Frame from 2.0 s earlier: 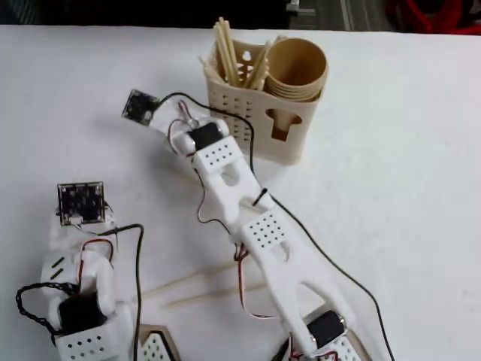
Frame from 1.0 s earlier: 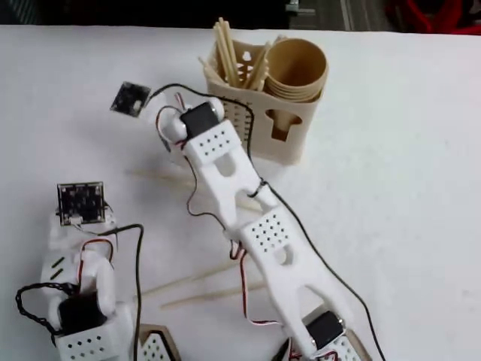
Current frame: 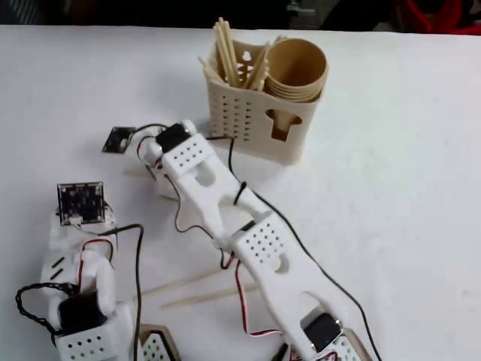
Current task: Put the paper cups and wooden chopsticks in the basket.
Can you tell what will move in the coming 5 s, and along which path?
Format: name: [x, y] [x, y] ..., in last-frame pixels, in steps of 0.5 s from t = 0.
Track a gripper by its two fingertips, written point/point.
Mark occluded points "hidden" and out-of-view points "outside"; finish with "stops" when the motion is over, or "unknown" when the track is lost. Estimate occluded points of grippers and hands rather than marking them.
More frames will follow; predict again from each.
wooden chopstick: [193, 184] [193, 184] [195, 189] [195, 188] [197, 186] [194, 180] [196, 157] [226, 87] [242, 61] [244, 71] [243, 74]
wooden chopstick: [225, 198] [225, 198] [225, 198] [226, 199] [231, 207] [233, 210] stops
right gripper: [183, 194]/[189, 176] [188, 188]/[191, 180] [189, 190]/[193, 181] [190, 185]/[196, 171] [193, 187]/[197, 178] [194, 184]/[196, 177] [198, 161]/[201, 155] [223, 88]/[228, 84] [238, 57]/[247, 54] [235, 69]/[254, 61] [227, 131]/[242, 115]

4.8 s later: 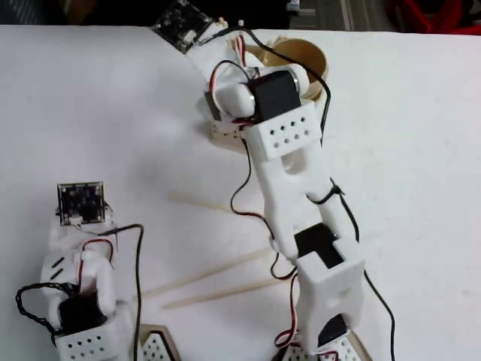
wooden chopstick: [203, 275] [203, 275] [203, 275] [198, 269] [200, 265] [200, 267] [201, 268] [208, 246] [213, 228] [216, 219] [217, 220]
right gripper: [229, 102]/[248, 88] [222, 176]/[233, 156] [238, 250]/[243, 229] [238, 263]/[239, 244] [234, 256]/[234, 247] [235, 259]/[236, 251] [237, 262]/[237, 255] [243, 251]/[244, 244] [244, 241]/[247, 231] [235, 233]/[240, 218] [217, 231]/[222, 213]

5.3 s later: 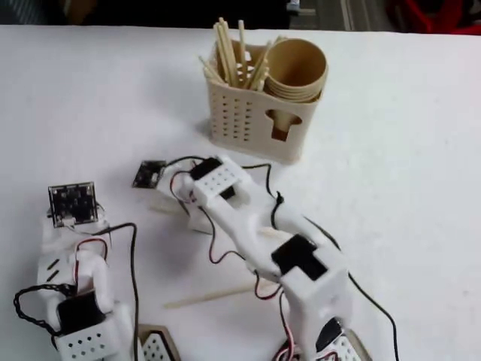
wooden chopstick: [217, 220] [213, 205] [222, 205] [215, 156] [222, 102] [230, 61] [228, 80] stops
left gripper: [77, 209]/[83, 209] [77, 209]/[83, 209] [77, 209]/[83, 209] [77, 209]/[83, 209] [77, 209]/[83, 209] [77, 209]/[83, 209] [77, 209]/[83, 209] [77, 209]/[83, 209] [78, 187]/[84, 188] [120, 191]/[135, 206] [185, 233]/[198, 259]
right gripper: [206, 229]/[211, 210] [204, 207]/[208, 196] [210, 205]/[212, 199] [210, 159]/[214, 153] [218, 99]/[223, 95] [227, 44]/[236, 40] [238, 35]/[260, 28] [331, 98]/[355, 95] [337, 147]/[352, 145] [360, 164]/[369, 164] [378, 164]/[386, 165]

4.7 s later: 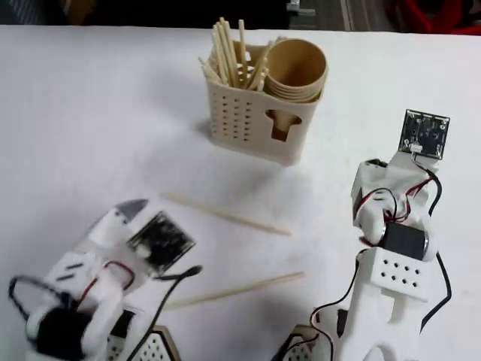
wooden chopstick: [233, 291] [233, 291] [231, 288] [230, 284] [229, 259] [241, 190] [264, 65] [254, 28] [244, 36] [233, 75] [227, 96]
left gripper: [148, 200]/[169, 223] [210, 254]/[218, 284] [216, 267]/[221, 285] [222, 279]/[224, 287] [226, 257]/[228, 263] [238, 188]/[242, 193] [260, 62]/[266, 66] [252, 20]/[258, 22] [242, 24]/[250, 26] [234, 51]/[251, 61] [231, 136]/[246, 159]
right gripper: [374, 162]/[382, 163] [382, 165]/[389, 166] [387, 165]/[395, 167] [393, 166]/[400, 168] [394, 166]/[401, 168] [394, 166]/[401, 168] [390, 166]/[398, 167] stops

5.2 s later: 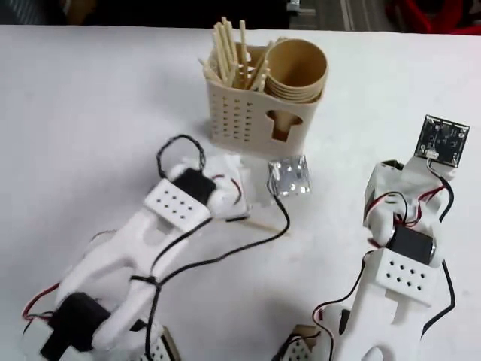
wooden chopstick: [225, 214] [225, 214] [240, 156] [258, 84] [254, 33] [228, 27] [232, 84] [232, 96] stops
left gripper: [232, 184]/[242, 212] [234, 201]/[238, 222] [245, 150]/[249, 164] [258, 81]/[263, 89] [250, 27]/[257, 29] [225, 2]/[236, 4] [190, 30]/[214, 36] [150, 81]/[166, 85] [121, 132]/[126, 133] [129, 166]/[135, 168] [137, 197]/[142, 200]
right gripper: [390, 163]/[398, 165] [390, 163]/[398, 165] [390, 163]/[398, 165] [390, 163]/[398, 165] [389, 162]/[396, 163] [386, 159]/[393, 161] [386, 159]/[393, 161] [373, 161]/[380, 162] [353, 167]/[359, 168] [320, 191]/[326, 190] [293, 214]/[299, 211]

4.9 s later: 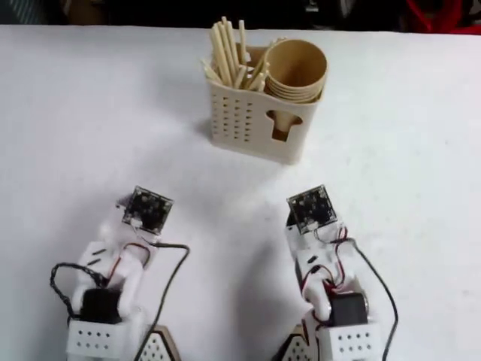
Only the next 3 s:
left gripper: [136, 193]/[141, 196] [141, 214]/[146, 216] [146, 234]/[151, 236] stops
right gripper: [293, 210]/[299, 208] [294, 229]/[299, 227] [295, 249]/[300, 246] stops

